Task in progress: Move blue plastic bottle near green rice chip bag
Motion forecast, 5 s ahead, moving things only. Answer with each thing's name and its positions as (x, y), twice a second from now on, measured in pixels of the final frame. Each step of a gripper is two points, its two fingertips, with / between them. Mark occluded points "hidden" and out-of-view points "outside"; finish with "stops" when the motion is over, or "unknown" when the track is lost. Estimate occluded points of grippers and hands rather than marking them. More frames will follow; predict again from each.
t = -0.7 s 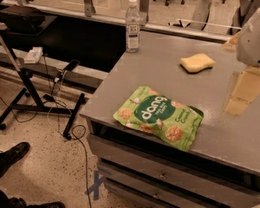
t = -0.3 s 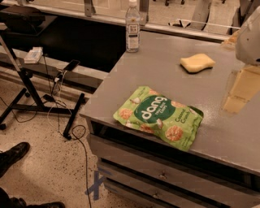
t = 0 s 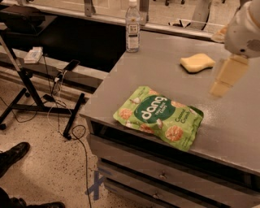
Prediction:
robot gripper with yellow fingers: (214, 96)/(212, 38) (190, 75)/(197, 30) (168, 56)/(182, 22) (162, 46)/(180, 18) (156, 37)/(179, 15) (153, 41)/(173, 18) (143, 44)/(163, 21) (134, 45)/(154, 22) (131, 39)/(150, 19) (127, 35)/(146, 16) (126, 32)/(140, 18)

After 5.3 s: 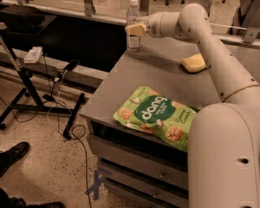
clear plastic bottle with white cap: (134, 27) (138, 25) (145, 20) (157, 25) (164, 37) (165, 49) (162, 57) (159, 61) (157, 62) stops
robot gripper with yellow fingers: (127, 30)/(136, 21) (131, 27)/(139, 20) (139, 23)/(146, 15) (149, 27)/(157, 20) (156, 40)/(163, 31) (157, 53)/(165, 43) (154, 63)/(163, 50) (151, 66)/(159, 54) (149, 68)/(158, 55) (148, 71)/(160, 52) (145, 81)/(164, 45)

